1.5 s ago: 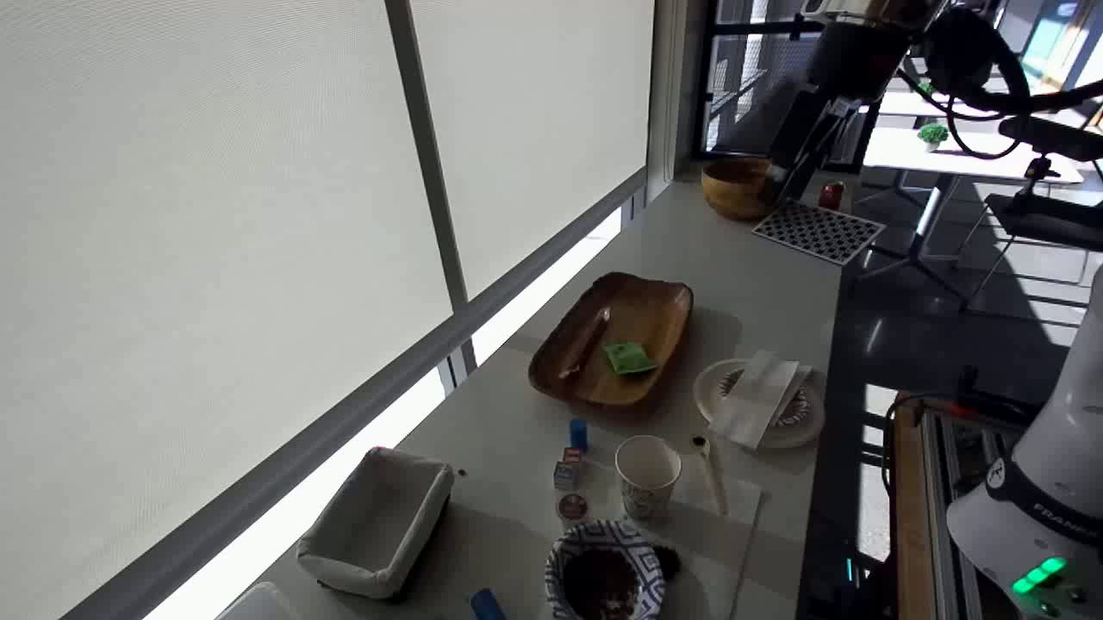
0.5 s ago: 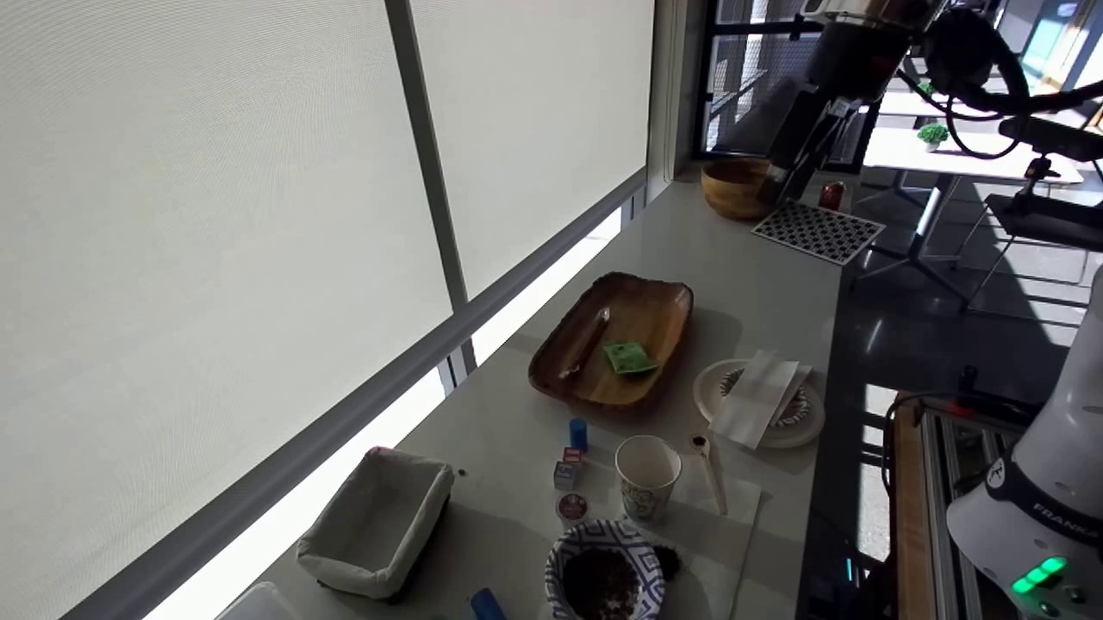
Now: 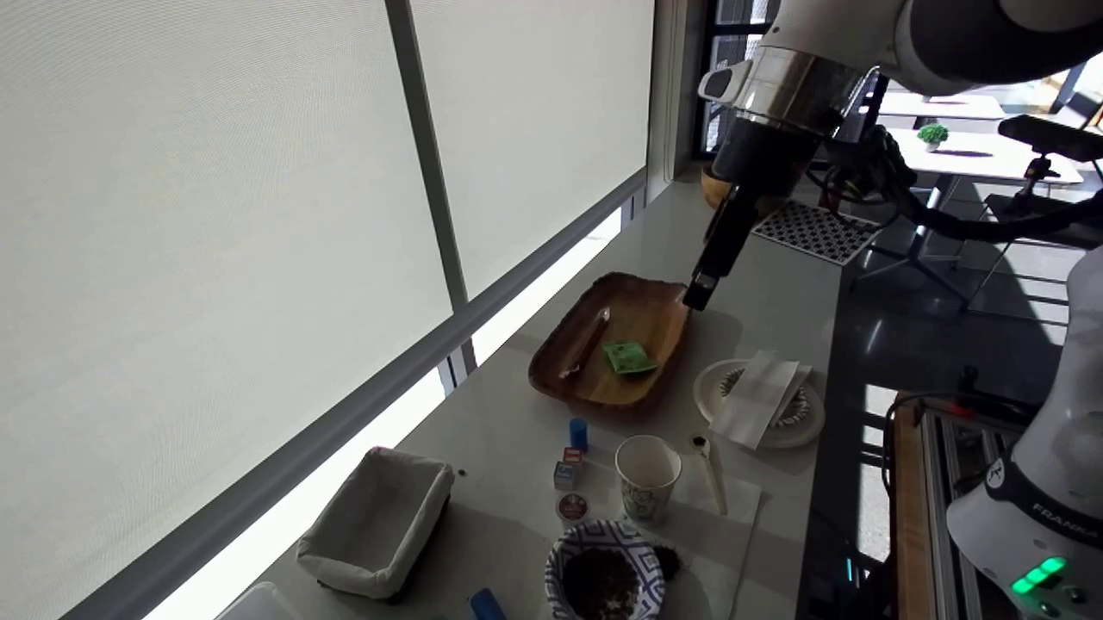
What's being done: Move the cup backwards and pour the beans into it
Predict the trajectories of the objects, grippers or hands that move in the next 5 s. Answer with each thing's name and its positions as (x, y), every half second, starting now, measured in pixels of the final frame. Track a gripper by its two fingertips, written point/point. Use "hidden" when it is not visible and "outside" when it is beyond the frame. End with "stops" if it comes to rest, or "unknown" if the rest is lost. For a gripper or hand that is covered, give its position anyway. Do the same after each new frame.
patterned paper cup: (648, 477) (648, 477) (648, 477) (648, 477) (648, 477) (648, 477) (646, 477) (643, 464) (634, 441) (589, 449) (551, 477)
gripper: (700, 279)/(693, 305) (691, 314)/(687, 351) (670, 361)/(664, 400) (640, 393)/(639, 440) (641, 412)/(642, 460) (641, 426)/(640, 469) (636, 444)/(635, 460) (641, 435)/(641, 436) (634, 407)/(634, 409) (593, 412)/(593, 414) (551, 438)/(551, 440)

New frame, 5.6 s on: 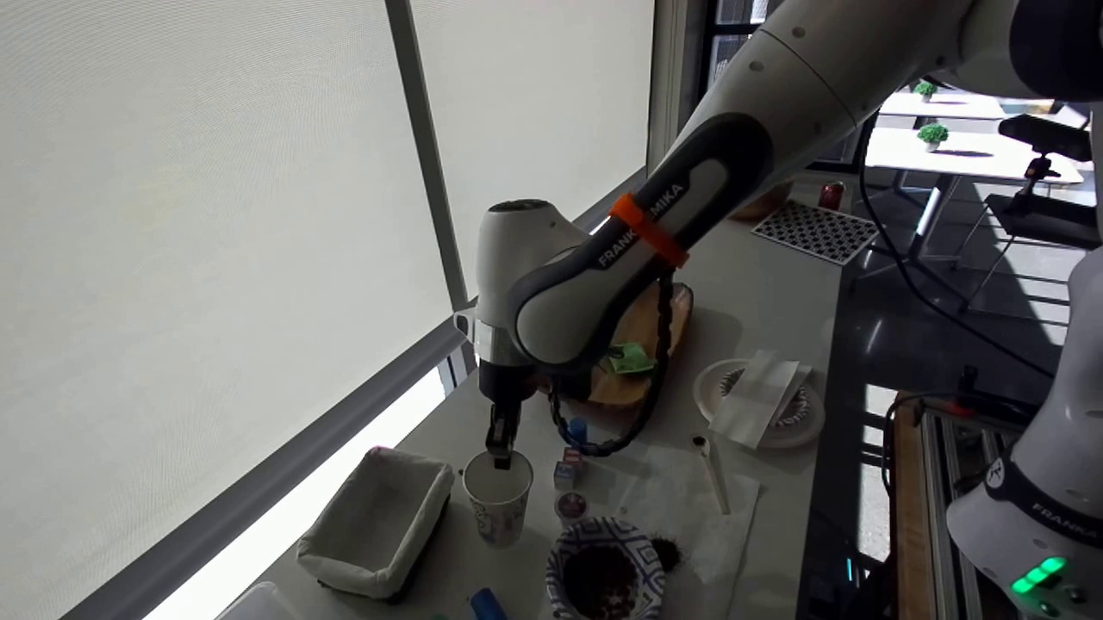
gripper: (505, 463)/(505, 465) (509, 460)/(509, 462) (511, 454)/(505, 474) (502, 401)/(479, 440) (574, 439)/(564, 479) (641, 485)/(637, 534) (649, 492)/(640, 542) (637, 491)/(626, 539) (630, 494)/(619, 541) (634, 493)/(626, 544) (616, 509)/(610, 546)

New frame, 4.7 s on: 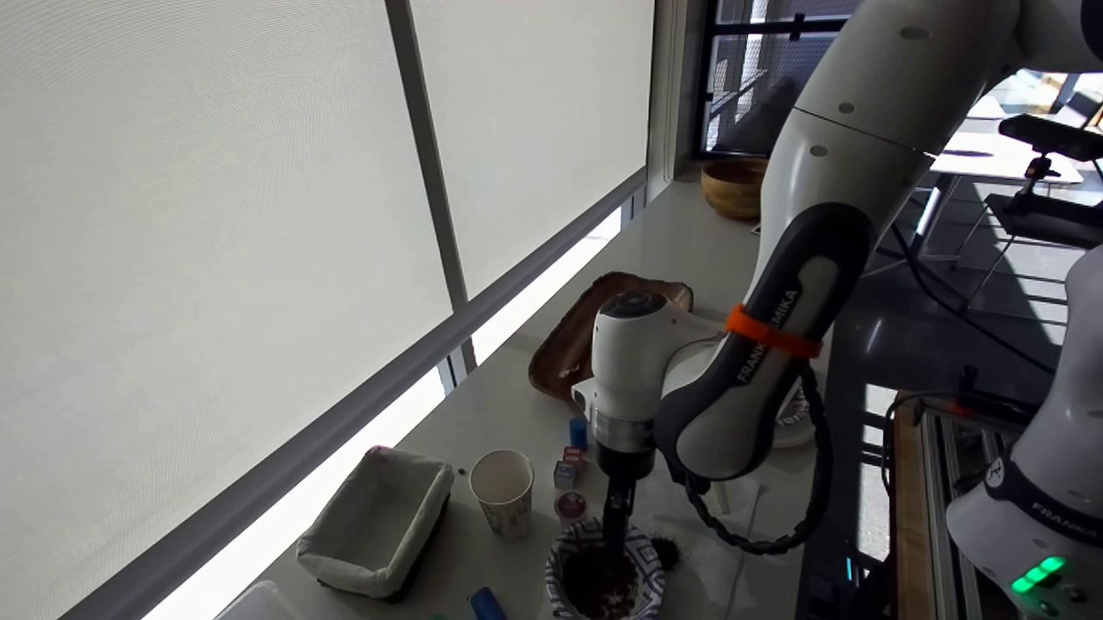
blue patterned paper bowl with beans: (605, 573) (601, 575) (598, 577) (595, 579) (594, 583) (586, 582) (561, 552) (550, 482) (534, 450) (513, 427) (498, 412)
gripper: (627, 496)/(618, 547) (613, 517)/(608, 543) (604, 532)/(603, 538) (599, 543)/(599, 544) (596, 546)/(596, 548) (596, 549)/(596, 551) (570, 512)/(570, 513) (563, 443)/(562, 444) (548, 410)/(547, 411) (528, 391)/(527, 393) (514, 372)/(514, 373)

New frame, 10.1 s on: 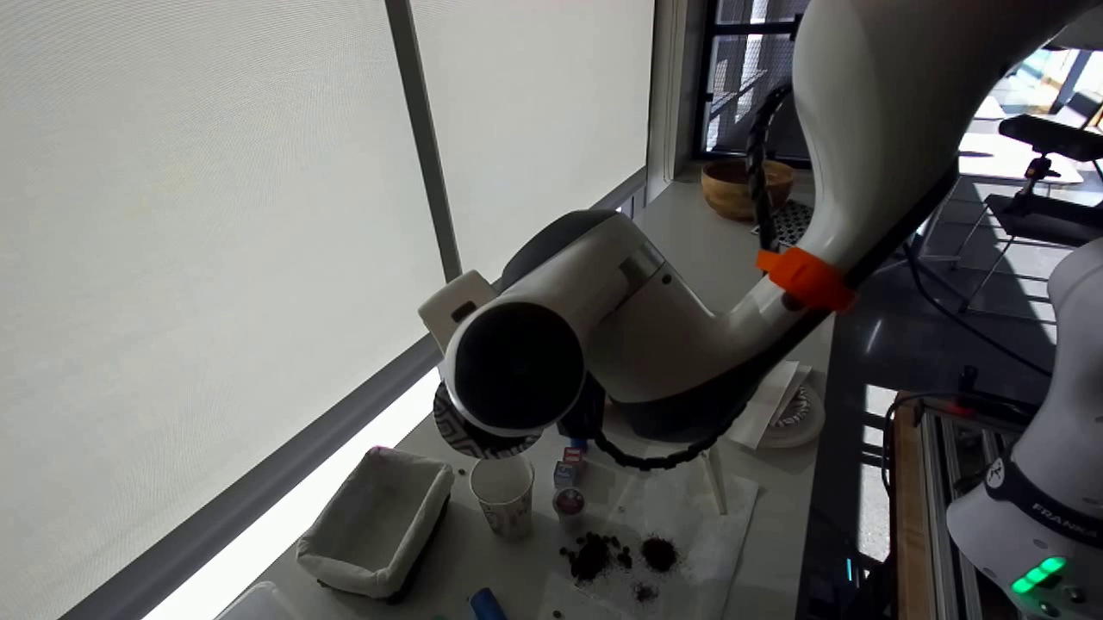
blue patterned paper bowl with beans: (489, 410) (486, 408) (487, 407) (486, 406) (486, 406) (488, 405) (483, 400) (477, 394) (474, 392) (474, 397) (479, 406)

